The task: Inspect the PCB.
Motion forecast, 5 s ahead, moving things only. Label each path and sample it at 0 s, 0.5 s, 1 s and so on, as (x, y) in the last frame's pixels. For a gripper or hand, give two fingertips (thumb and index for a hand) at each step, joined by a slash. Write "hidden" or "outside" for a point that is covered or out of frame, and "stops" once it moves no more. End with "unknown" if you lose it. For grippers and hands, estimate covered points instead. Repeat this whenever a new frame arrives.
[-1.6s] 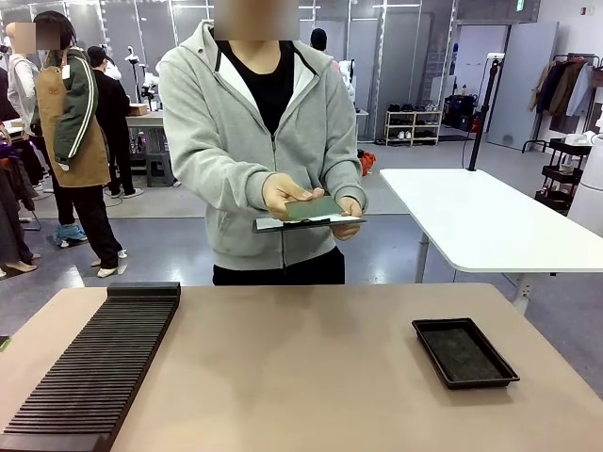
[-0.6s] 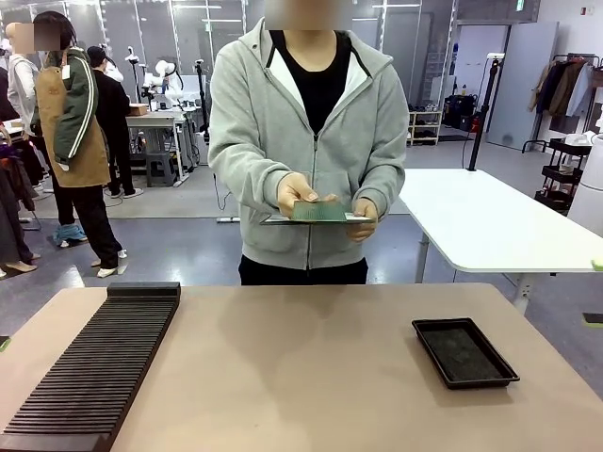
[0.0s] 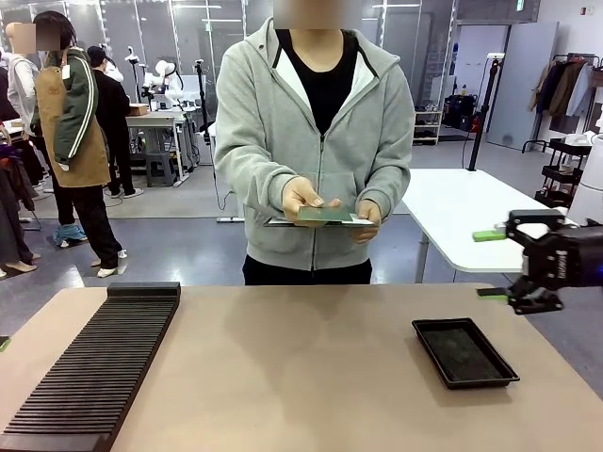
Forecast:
robot's right gripper: (475, 292)/(471, 237) (417, 271)/(413, 216) (404, 268)/(399, 212) (379, 254)/(376, 197) (336, 243)/(333, 186) (328, 238)/(326, 186) (326, 227)/(325, 197) (326, 210)/(326, 209) stops

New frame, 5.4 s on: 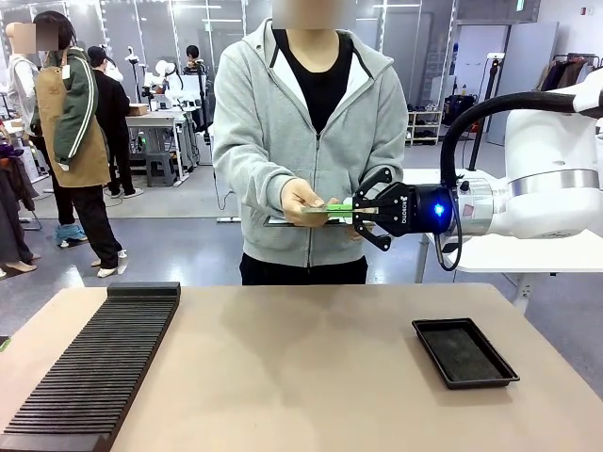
green circuit board: (327, 209) (327, 209) (327, 210) (327, 210) (327, 210) (327, 210) (327, 210) (338, 216) (386, 239) (434, 271) (458, 291)
hand on the left: (321, 203)/(337, 202) (319, 197)/(333, 200) (316, 191)/(329, 199) (314, 185)/(324, 198) (311, 182)/(321, 197) (308, 179)/(317, 196) (304, 175)/(315, 195) (302, 174)/(315, 195) (300, 175)/(314, 195) (298, 179)/(311, 196) (297, 179)/(309, 196)
robot's right gripper: (326, 210)/(326, 209) (326, 210)/(326, 209) (326, 210)/(326, 209) (326, 210)/(326, 209) (326, 210)/(326, 209) (326, 210)/(326, 209) (326, 210)/(326, 209) (328, 213)/(328, 211) (398, 240)/(398, 238) (448, 285)/(448, 284) (472, 306)/(471, 305)

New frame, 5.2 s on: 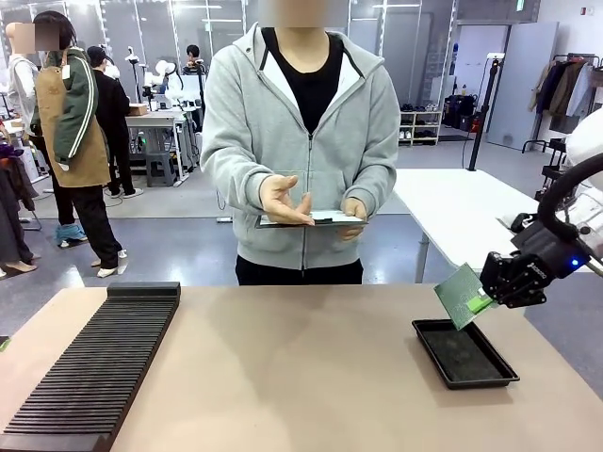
green circuit board: (465, 297) (460, 311) (460, 315) (460, 323) (458, 333) (458, 333) (454, 337) (457, 344) (458, 349) (459, 353) (460, 355)
hand on the left: (297, 178)/(308, 195) (299, 179)/(310, 195) (297, 178)/(309, 193) (296, 177)/(309, 192) (296, 176)/(310, 191) (295, 177)/(310, 192) (295, 178)/(310, 193) (292, 178)/(307, 193) (295, 186)/(304, 198) (303, 201)/(301, 207) (308, 199)/(300, 204)
robot's right gripper: (474, 311)/(473, 310) (469, 325)/(468, 325) (470, 327)/(469, 326) (469, 338)/(468, 338) (466, 347)/(465, 346) (466, 347)/(465, 346) (464, 351)/(461, 350) (473, 354)/(454, 344) (483, 355)/(452, 344) (491, 349)/(450, 338) (494, 348)/(453, 337)

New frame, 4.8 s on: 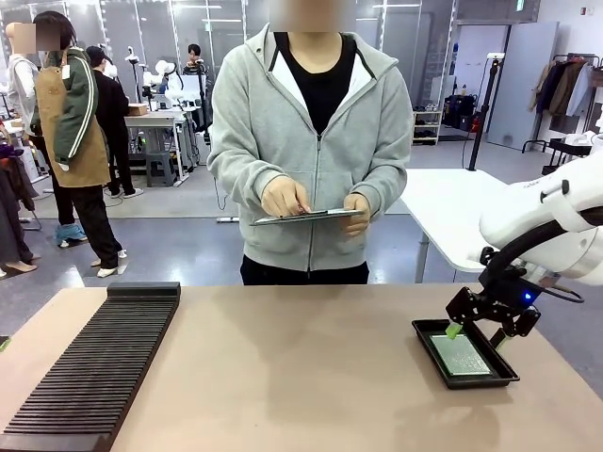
black clipboard with paper: (308, 217) (306, 214) (303, 211) (306, 211) (311, 211) (311, 210) (300, 208) (276, 207) (286, 203) (298, 205) (301, 211)
red pen: (301, 209) (304, 189) (307, 168) (301, 166) (294, 170) (293, 183) (298, 200) hidden hidden hidden hidden
hand on the left: (308, 209)/(299, 213) (308, 185)/(302, 191) (308, 161)/(305, 168) (303, 158)/(300, 167) (296, 161)/(293, 170) (299, 177)/(292, 185) (302, 199)/(290, 204) (277, 197)/(269, 202) (257, 197)/(247, 204) (257, 200)/(257, 212) (260, 204)/(267, 218)
hand on the right: (349, 207)/(340, 219) (349, 206)/(338, 218) (349, 205)/(335, 216) (349, 204)/(336, 216) (350, 204)/(338, 216) (345, 201)/(335, 213) (331, 197)/(324, 210) (315, 195)/(302, 209) (322, 192)/(309, 207) (336, 199)/(324, 211) (342, 207)/(334, 219)

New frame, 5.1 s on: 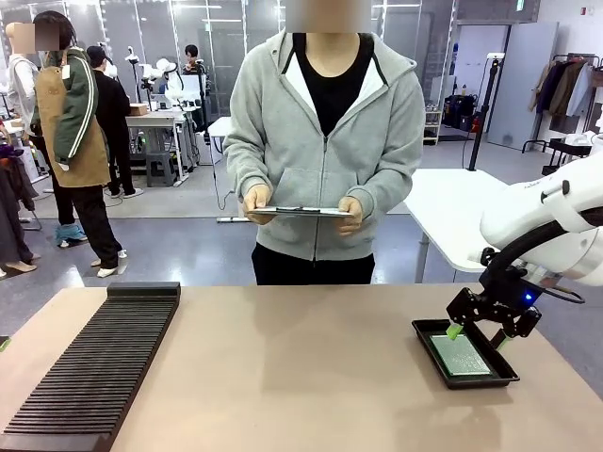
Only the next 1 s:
black clipboard with paper: (301, 212) (298, 212) (285, 215)
hand on the left: (260, 205)/(269, 218) (258, 206)/(266, 220) (247, 209)/(253, 224)
hand on the right: (343, 208)/(336, 220) (342, 208)/(334, 222) (330, 210)/(324, 225)

